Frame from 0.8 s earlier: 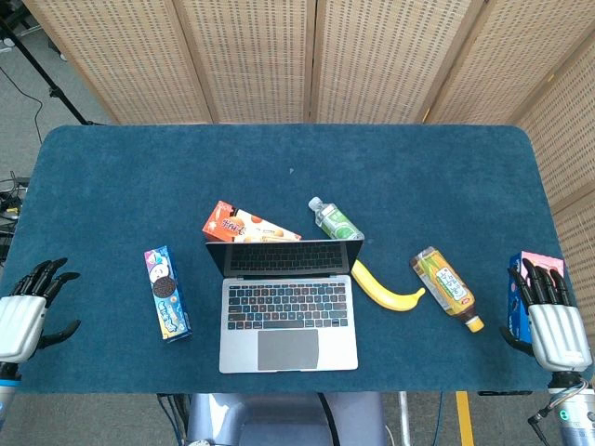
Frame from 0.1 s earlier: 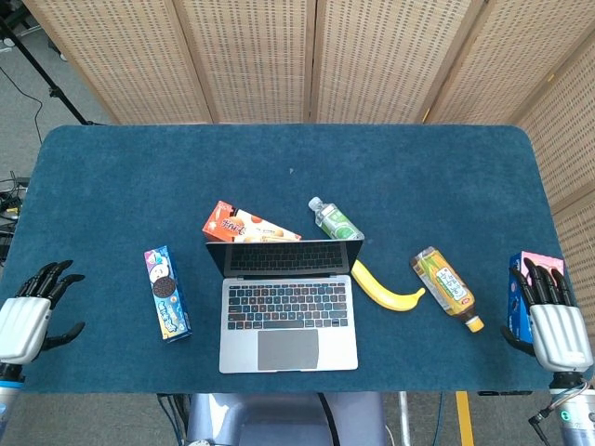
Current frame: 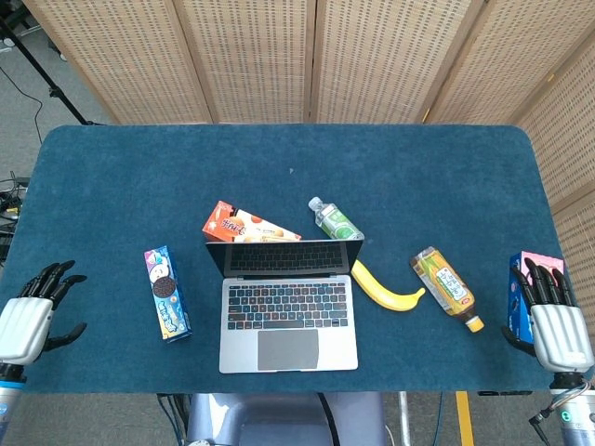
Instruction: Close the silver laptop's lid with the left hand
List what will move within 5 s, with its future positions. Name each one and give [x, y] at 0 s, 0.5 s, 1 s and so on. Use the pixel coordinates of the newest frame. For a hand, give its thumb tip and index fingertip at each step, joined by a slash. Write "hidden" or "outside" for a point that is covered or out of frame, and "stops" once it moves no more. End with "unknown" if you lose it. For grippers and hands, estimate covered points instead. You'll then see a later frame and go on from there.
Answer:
left robot hand: [86, 324]/[86, 278] [100, 313]/[102, 265] [126, 300]/[131, 249] [161, 286]/[169, 234] [183, 276]/[196, 224] [199, 268]/[214, 216] [212, 267]/[229, 218] [222, 270]/[237, 229] [228, 274]/[240, 242] [232, 285]/[243, 251] [236, 298]/[247, 264]
right robot hand: [504, 327]/[513, 269] [511, 325]/[522, 266] [522, 325]/[538, 265] [545, 331]/[567, 271] [563, 337]/[589, 277] [565, 337]/[591, 277] [564, 337]/[590, 277] [563, 337]/[589, 278] [562, 338]/[587, 278] [562, 340]/[587, 279] [564, 342]/[589, 282]

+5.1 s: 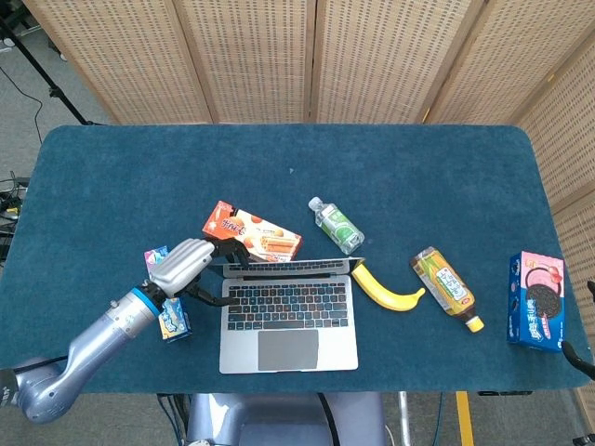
left robot hand: [237, 300]/[247, 267] [237, 316]/[251, 282] [239, 335]/[254, 302] [237, 353]/[253, 321] [235, 372]/[252, 338] [232, 390]/[250, 357] [228, 399]/[246, 367] [222, 402]/[240, 372] [220, 403]/[238, 373] [218, 393]/[234, 361] [193, 340]/[204, 300]
right robot hand: [564, 343]/[589, 282] [573, 349]/[593, 289] [577, 347]/[593, 287] [582, 346]/[593, 286] [582, 346]/[593, 286] [583, 346]/[593, 286] [584, 347]/[593, 287] [585, 349]/[593, 290] [584, 349]/[593, 290] [584, 348]/[593, 289] [580, 341]/[593, 283]

